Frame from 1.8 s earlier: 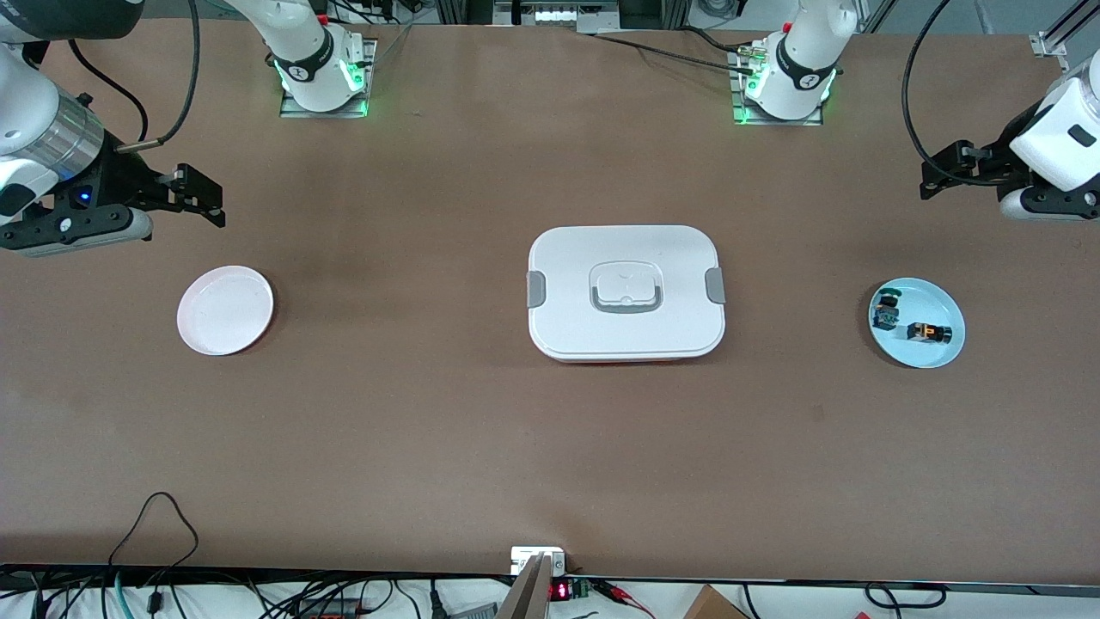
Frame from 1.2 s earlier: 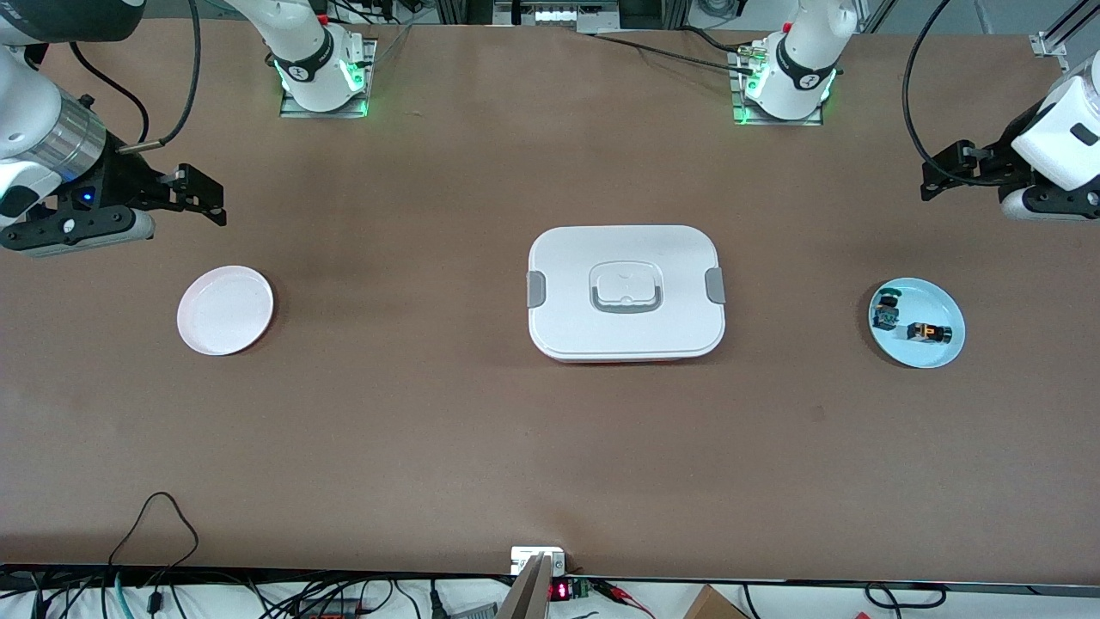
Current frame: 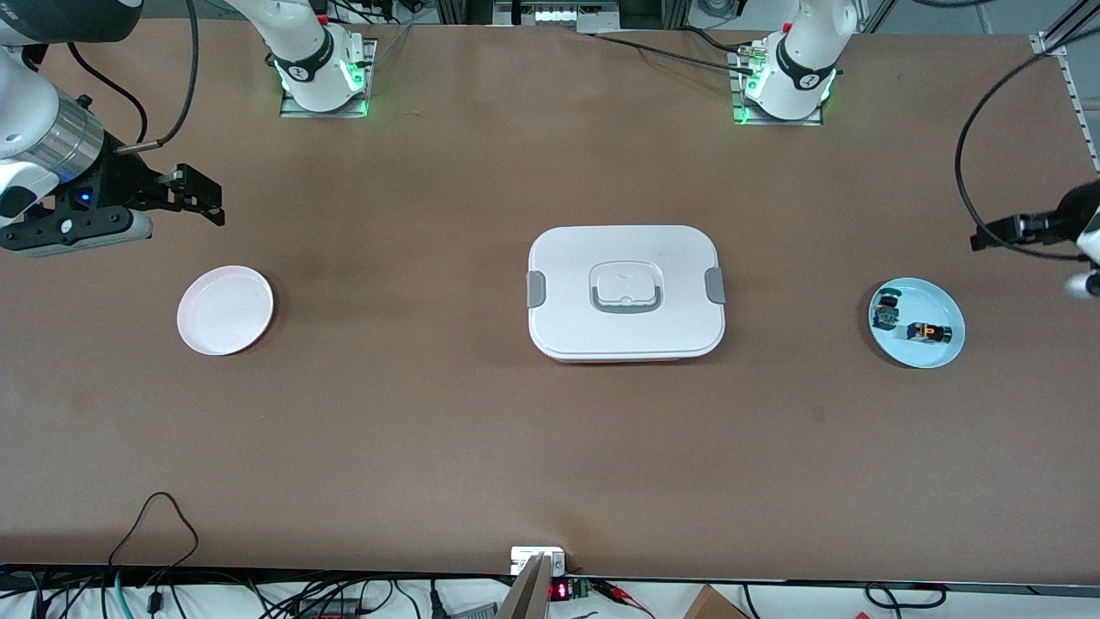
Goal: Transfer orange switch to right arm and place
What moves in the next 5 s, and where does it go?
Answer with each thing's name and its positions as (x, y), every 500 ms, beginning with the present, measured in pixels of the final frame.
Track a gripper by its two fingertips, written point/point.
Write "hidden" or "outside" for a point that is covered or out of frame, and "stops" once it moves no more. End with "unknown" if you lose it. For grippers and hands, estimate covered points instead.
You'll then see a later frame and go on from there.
orange and black switch: (930, 332) (930, 332) (930, 332) (930, 332) (929, 331) (927, 329) (927, 328) (928, 327) (929, 320) (903, 305) (826, 287)
robot's left gripper: (973, 243)/(1039, 239) (952, 318)/(1006, 322) (929, 337)/(980, 341) (913, 333)/(960, 337) (911, 329)/(956, 332) (904, 328)/(948, 331) (904, 329)/(944, 332) (907, 330)/(941, 333) (927, 318)/(962, 325) (899, 305)/(926, 325) (817, 267)/(827, 296)
robot's right gripper: (152, 232)/(218, 220) (151, 232)/(218, 220) (151, 232)/(217, 220) (151, 232)/(217, 220) (150, 232)/(217, 221) (150, 233)/(216, 221) (152, 233)/(218, 221) (152, 233)/(218, 221) (150, 233)/(217, 222) (186, 255)/(246, 241) (248, 240)/(298, 221)

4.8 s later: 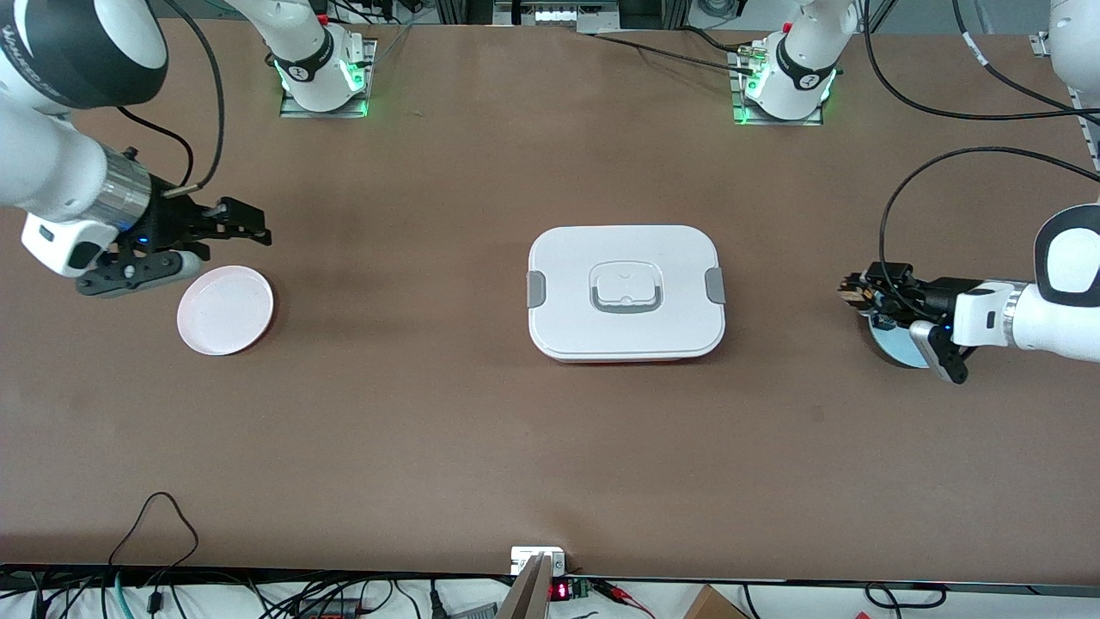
orange and black switch: (856, 291) (768, 279) (681, 267) (616, 259) (593, 255) (579, 251) (579, 252) (579, 253) (573, 256) (538, 263) (441, 274)
robot's left gripper: (847, 279)/(863, 304) (762, 247)/(759, 285) (683, 226)/(674, 274) (609, 234)/(606, 286) (591, 229)/(588, 281) (575, 225)/(574, 276) (576, 226)/(575, 277) (576, 224)/(575, 277) (591, 214)/(588, 281) (681, 186)/(668, 251) (730, 190)/(737, 245)
robot's right gripper: (211, 252)/(267, 238) (335, 227)/(374, 205) (436, 235)/(451, 225) (535, 248)/(542, 252) (557, 243)/(562, 247) (572, 237)/(581, 239) (582, 239)/(588, 239) (586, 239)/(590, 239) (581, 244)/(585, 244) (550, 255)/(555, 252) (450, 267)/(460, 260)

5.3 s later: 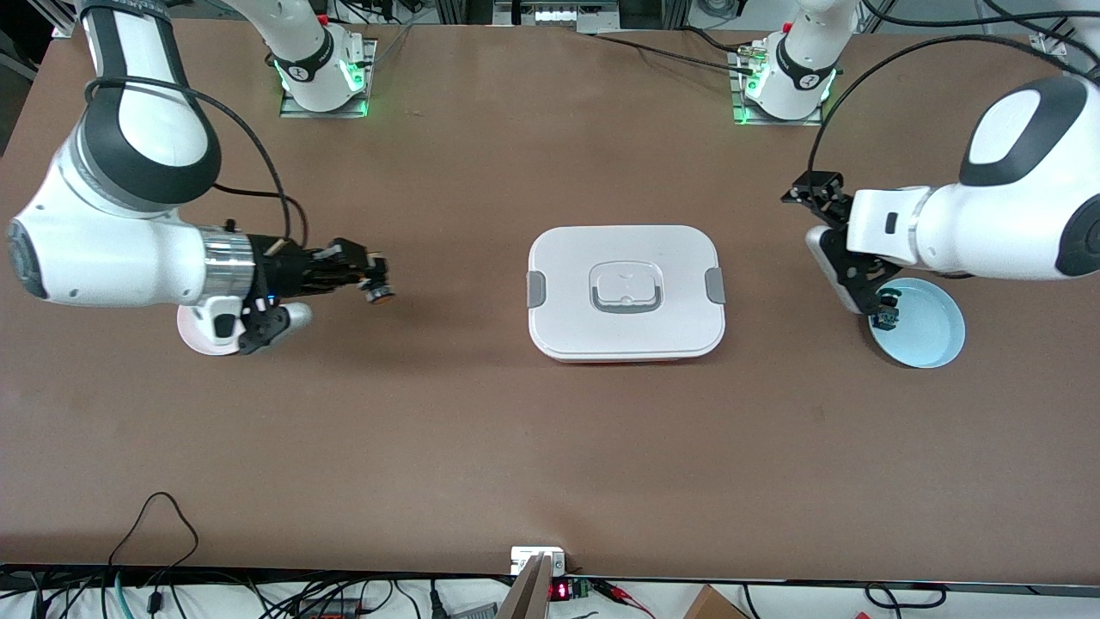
orange and black switch: (375, 280) (247, 287) (202, 279) (223, 272) (230, 281) (236, 291) (241, 299) stops
robot's left gripper: (787, 198)/(816, 244) (861, 200)/(920, 232) (928, 230)/(1000, 247) (897, 203)/(968, 215) (918, 208)/(992, 216) (924, 208)/(996, 216) (924, 209)/(995, 216) (914, 207)/(986, 216) stops
robot's right gripper: (368, 275)/(382, 266) (209, 284)/(227, 274) (193, 271)/(211, 264) (215, 263)/(233, 260) (232, 277)/(250, 275) (224, 289)/(241, 287) (230, 299)/(247, 297) (201, 303)/(245, 298) (187, 277)/(241, 268) (151, 211)/(215, 199) (137, 212)/(203, 198)

